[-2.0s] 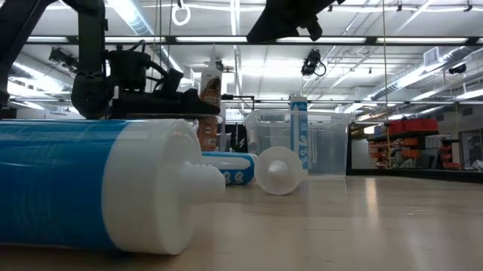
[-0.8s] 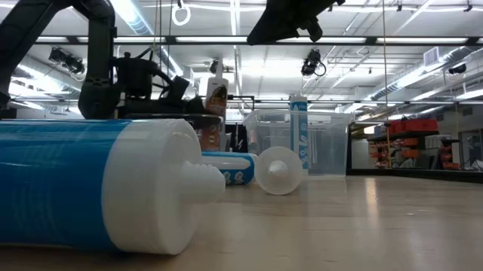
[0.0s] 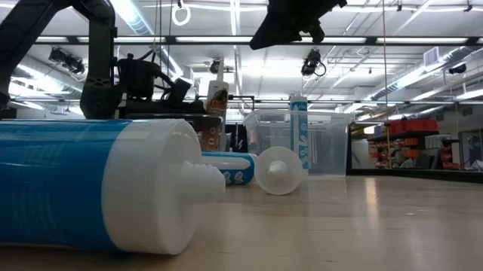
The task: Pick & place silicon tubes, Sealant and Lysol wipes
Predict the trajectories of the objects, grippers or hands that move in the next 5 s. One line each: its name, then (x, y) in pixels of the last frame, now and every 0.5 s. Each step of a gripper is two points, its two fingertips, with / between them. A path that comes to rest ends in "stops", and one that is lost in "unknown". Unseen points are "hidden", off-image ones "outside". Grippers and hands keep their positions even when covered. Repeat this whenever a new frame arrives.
robot's left gripper: (217, 124)/(224, 124) (217, 126)/(225, 125) (216, 127)/(225, 127) (216, 127)/(225, 126) (216, 126)/(226, 123) (214, 117)/(226, 113) (192, 85)/(203, 77) (191, 70)/(193, 60) (182, 59)/(179, 44) (191, 53)/(180, 44) (188, 53)/(178, 43)
robot's right gripper: (251, 47)/(252, 47) (251, 47)/(251, 47) (251, 47)/(251, 47) (252, 48)/(252, 48) (252, 49)/(252, 49) (252, 49)/(252, 49) (251, 49)/(252, 49) (267, 82)/(269, 84) (289, 81)/(284, 85) (300, 107)/(279, 102) (307, 156)/(276, 146)

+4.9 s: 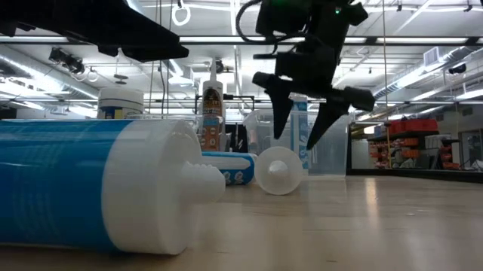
orange and white sealant tube: (278, 170) (274, 170) (266, 169) (271, 141) (279, 71) (278, 14) (253, 9) (228, 5) (219, 2) stops
robot's left gripper: (188, 53)/(178, 43) (188, 53)/(178, 42) (188, 53)/(178, 42) (188, 53)/(178, 42) (189, 49)/(180, 39) (194, 12)/(191, 6) outside outside outside outside outside
robot's right gripper: (308, 150)/(278, 140) (302, 174)/(272, 163) (306, 180)/(281, 171) (304, 159)/(280, 150) (324, 96)/(305, 89) (285, 31)/(278, 28) outside (222, 14)/(220, 14) outside/(213, 2) outside/(211, 0) (215, 3)/(214, 7)

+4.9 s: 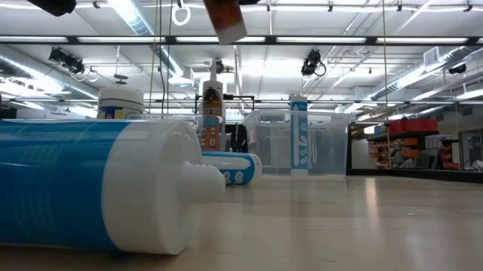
orange and white sealant tube: (220, 2) (216, 11) (212, 19) (204, 27) (187, 37) (178, 62) (178, 79) (179, 95) (180, 108) (182, 115) (183, 117)
robot's left gripper: outside outside outside outside (191, 13)/(198, 5) (186, 43)/(194, 38) (178, 71)/(186, 65) (181, 80)/(188, 76) (191, 97)/(198, 93) (192, 100)/(199, 97) (191, 101)/(199, 98)
robot's right gripper: (214, 2)/(214, 5) (223, 10)/(224, 15) (245, 25)/(245, 30) (294, 63)/(295, 60) (312, 80)/(319, 75) (303, 87)/(314, 87) (293, 85)/(305, 89) (286, 82)/(298, 88) stops

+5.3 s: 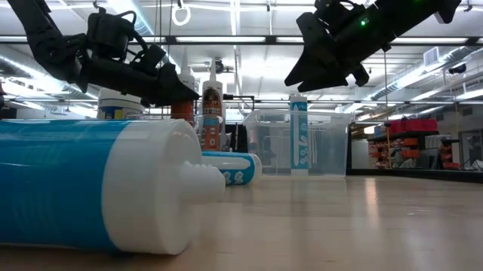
blue and white silicone tube: (91, 185) (91, 185) (91, 185) (91, 185) (91, 185) (91, 185) (91, 185) (89, 186) (84, 187) (78, 189) (85, 187)
robot's left gripper: (191, 101)/(199, 98) (189, 101)/(200, 97) (185, 95)/(199, 90) (179, 73)/(194, 69) (172, 42)/(185, 37) (155, 22)/(139, 16) (81, 82)/(7, 68) (45, 127)/outside (49, 162)/outside (48, 167)/outside (50, 166)/outside
robot's right gripper: (286, 84)/(298, 89) (286, 84)/(298, 89) (286, 84)/(297, 89) (284, 83)/(296, 88) (283, 82)/(295, 88) (281, 84)/(291, 91) (280, 83)/(289, 91) stops

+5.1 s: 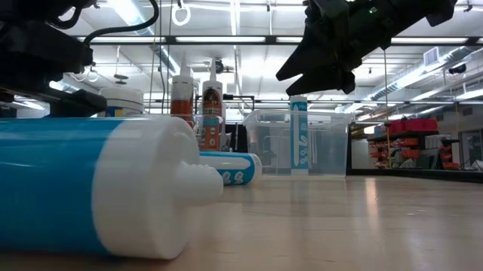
orange and white sealant tube: hidden hidden hidden hidden (74, 105) (83, 100) (98, 92) (158, 47) (180, 9) (183, 4) (190, 2)
robot's left gripper: (49, 166)/outside (36, 187)/outside (35, 191)/outside (27, 190)/outside (39, 150)/outside (47, 143)/outside (57, 139)/(3, 138) (131, 92)/(105, 96) (156, 52)/(148, 52) (170, 35)/(166, 33) (191, 7)/outside
robot's right gripper: (277, 79)/(287, 93) (277, 79)/(287, 93) (277, 80)/(287, 93) (278, 80)/(287, 93) (278, 80)/(287, 94) (282, 76)/(287, 94) (281, 75)/(287, 95) (278, 69)/(283, 89) (265, 36)/(268, 58) outside/(257, 18) outside

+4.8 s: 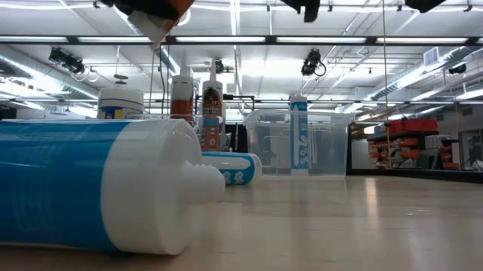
orange and white sealant tube: (185, 2) (197, 2) (208, 2) (213, 2) (217, 2) (225, 2) (232, 3) (240, 9) (242, 12) stops
robot's left gripper: (179, 19)/(179, 15) (208, 13)/(212, 5) (224, 9)/outside (224, 9)/outside (225, 9)/(229, 0) (233, 18)/(238, 7) (231, 23)/(237, 11) (243, 1)/outside outside outside outside

